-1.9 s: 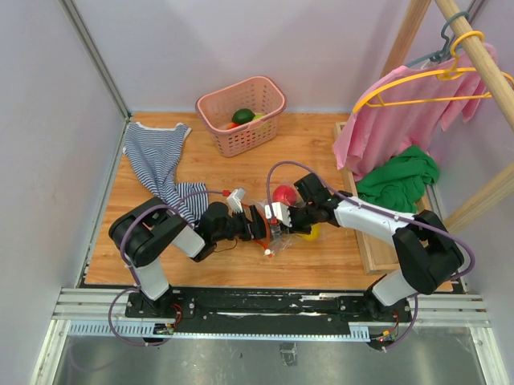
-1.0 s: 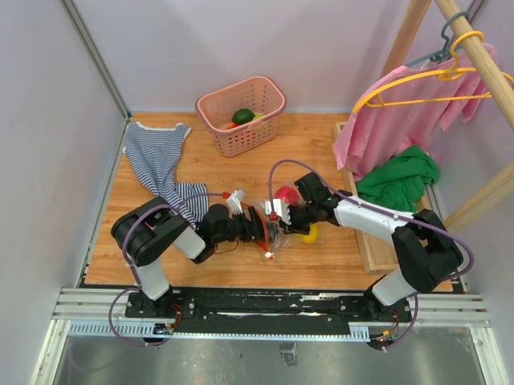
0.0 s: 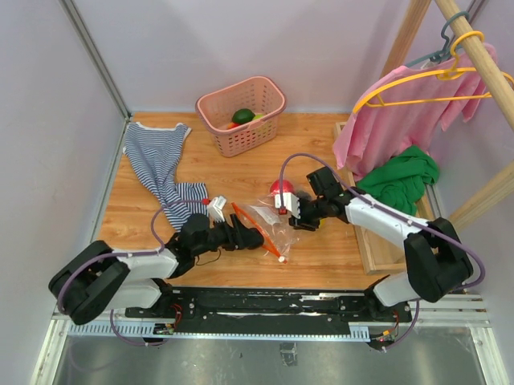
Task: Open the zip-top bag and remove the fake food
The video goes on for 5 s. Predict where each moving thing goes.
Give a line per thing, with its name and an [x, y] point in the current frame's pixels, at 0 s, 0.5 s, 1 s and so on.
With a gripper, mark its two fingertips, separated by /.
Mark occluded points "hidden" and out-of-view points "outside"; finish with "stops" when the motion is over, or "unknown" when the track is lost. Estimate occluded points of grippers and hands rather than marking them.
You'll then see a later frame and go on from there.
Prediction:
dark maroon fake plum: [252, 238] [249, 232] [250, 227] [256, 221] [263, 216] [267, 216] [269, 217] [270, 221] [274, 223] [282, 220] [285, 211]
robot's left gripper: [251, 237]/[261, 237] [244, 232]/[255, 233] [248, 224]/[258, 226] [257, 220]/[264, 221] [265, 214]/[268, 213] [271, 216]/[272, 215] [271, 217]/[273, 215] [269, 216]/[272, 214] [258, 217]/[263, 217] [244, 218]/[253, 218] [232, 222]/[248, 222]
robot's right gripper: [294, 228]/[294, 219] [296, 237]/[293, 217] [296, 239]/[292, 215] [293, 236]/[286, 209] [283, 227]/[279, 199] [271, 234]/[265, 205] [268, 231]/[264, 210] [268, 234]/[264, 212] [274, 237]/[268, 216] [284, 233]/[278, 212] [284, 224]/[280, 202]

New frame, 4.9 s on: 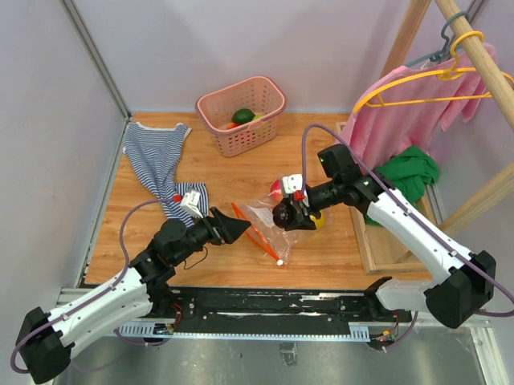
dark maroon fake plum: [285, 214] [281, 193] [273, 170] [261, 146] [252, 128] [253, 115] [250, 111] [240, 113] [228, 119] [218, 127] [218, 127]
robot's left gripper: [234, 221]/[249, 221] [226, 224]/[243, 224] [222, 228]/[239, 227] [219, 229]/[236, 229] [218, 230]/[235, 229] [216, 232]/[234, 230] [216, 233]/[234, 231] [217, 234]/[235, 232] [221, 234]/[236, 231] [224, 236]/[237, 234] [228, 237]/[240, 235]
robot's right gripper: [285, 228]/[280, 206] [281, 205]/[278, 183] [272, 182]/[271, 160] [257, 155]/[260, 134] [246, 138]/[253, 119] [249, 121]/[261, 108] [252, 109]/[268, 101] [248, 109]/[272, 98] [244, 113]/[267, 100] [245, 126]/[260, 107] [258, 157]/[267, 132]

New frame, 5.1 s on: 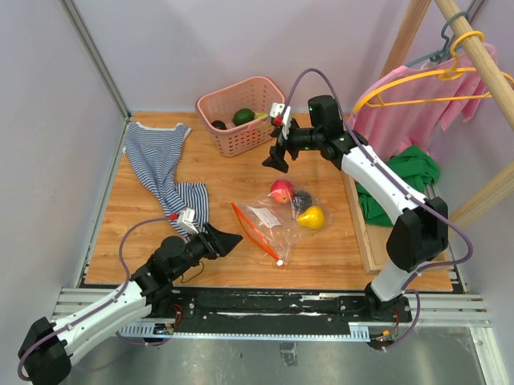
clear zip-top bag with orange zipper: [279, 220] [279, 220] [279, 220] [279, 221] [279, 226] [281, 236] [278, 240] stops
red fake apple: [282, 191] [282, 191] [282, 191] [282, 192] [276, 202] [272, 217] [271, 221] [273, 221] [271, 222] [268, 225] [261, 229]
yellow fake pear: [311, 217] [311, 217] [311, 217] [311, 217] [310, 218] [310, 229] [305, 244] [305, 242] [303, 244] [299, 247] [297, 249]
black round fake fruit: [301, 201] [301, 201] [301, 201] [302, 201] [300, 203] [301, 215] [301, 224] [300, 222] [298, 224] [296, 227] [296, 229]
robot's left gripper: [229, 237]/[241, 235] [233, 238]/[241, 236] [235, 239]/[243, 238] [240, 235]/[247, 234] [244, 232]/[251, 231] [250, 231]/[259, 230] [250, 231]/[261, 230] [253, 231]/[263, 230] [254, 230]/[266, 229] [254, 232]/[268, 230] [253, 232]/[264, 230]
robot's right gripper: [263, 163]/[270, 136] [281, 189]/[277, 159] [290, 195]/[278, 174] [292, 197]/[281, 182] [289, 196]/[285, 191] [285, 216]/[283, 215] [289, 217]/[281, 204] [285, 227]/[276, 210] [279, 227]/[275, 219] [275, 229]/[274, 228] [274, 232]/[273, 231]

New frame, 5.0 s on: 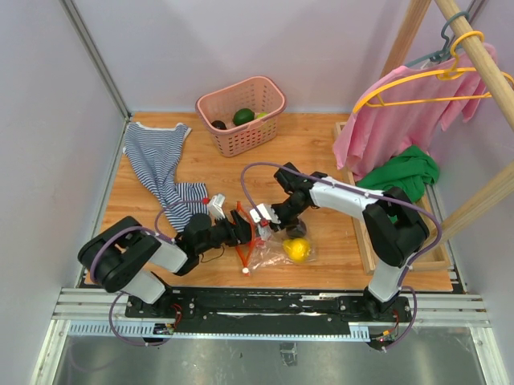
red fake apple: [260, 229] [249, 232] [240, 233] [241, 224] [245, 213] [250, 204] [250, 201] [250, 199] [250, 199] [251, 193] [251, 177]
yellow fake pear: [297, 249] [302, 244] [306, 239] stops
robot's left gripper: [253, 232]/[263, 230] [242, 233]/[254, 232] [235, 230]/[247, 229] [237, 218]/[248, 218] [244, 209]/[250, 210] [252, 198]/[250, 198] [254, 196]/[250, 194] [255, 194]/[250, 191] [253, 195]/[248, 191] [243, 197]/[239, 194] [234, 202]/[233, 203]
robot's right gripper: [274, 231]/[274, 230] [284, 222]/[283, 218] [285, 220]/[278, 202] [284, 223]/[275, 198] [278, 216]/[269, 184] [271, 211]/[264, 177] [258, 216]/[250, 182] [250, 221]/[243, 187] [249, 217]/[242, 188] [250, 216]/[243, 187] [251, 194]/[247, 165]

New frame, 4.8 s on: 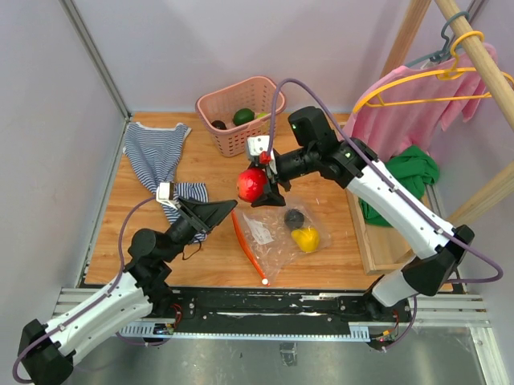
red fake apple: [253, 185] [247, 160] [244, 135] [242, 118] [244, 110] [248, 104] [251, 97] [241, 105] [229, 114] stops
robot's left gripper: [236, 201]/[234, 200] [231, 209]/[236, 210] [225, 215]/[234, 215] [220, 218]/[231, 217] [215, 221]/[227, 220] [215, 227]/[227, 225] [215, 229]/[228, 227] [215, 229]/[228, 228] [215, 229]/[228, 228] [216, 230]/[229, 230] [220, 235]/[231, 234]
robot's right gripper: [251, 204]/[246, 174] [245, 176]/[244, 148] [242, 148]/[246, 121] [238, 131]/[244, 104] [242, 117]/[253, 95] [245, 104]/[261, 88] [245, 105]/[262, 91] [244, 101]/[266, 86] [245, 106]/[266, 91] [246, 101]/[265, 79] [266, 149]/[273, 119]

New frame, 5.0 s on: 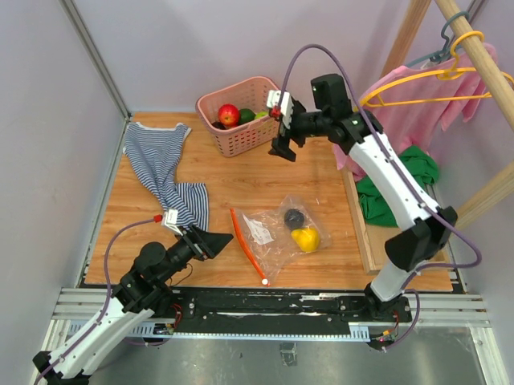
yellow fake pear: [306, 239] [306, 239] [306, 239] [306, 239] [301, 242] [292, 243] [288, 242] [281, 247] [272, 255] [276, 255] [273, 259]
robot's left gripper: [220, 235]/[231, 234] [221, 238]/[232, 235] [229, 247]/[235, 246] [238, 247]/[242, 246] [245, 248]/[250, 247] [249, 248]/[255, 247] [251, 245]/[257, 244] [253, 246]/[260, 245] [256, 250]/[267, 247] stops
robot's right gripper: [269, 153]/[275, 121] [306, 224]/[307, 193] [317, 249]/[308, 219] [317, 245]/[306, 226] [315, 241]/[309, 231] [306, 239]/[305, 237] [303, 243]/[295, 228] [294, 245]/[290, 237] [285, 248]/[284, 246] [288, 254]/[280, 235] [285, 261]/[279, 247]

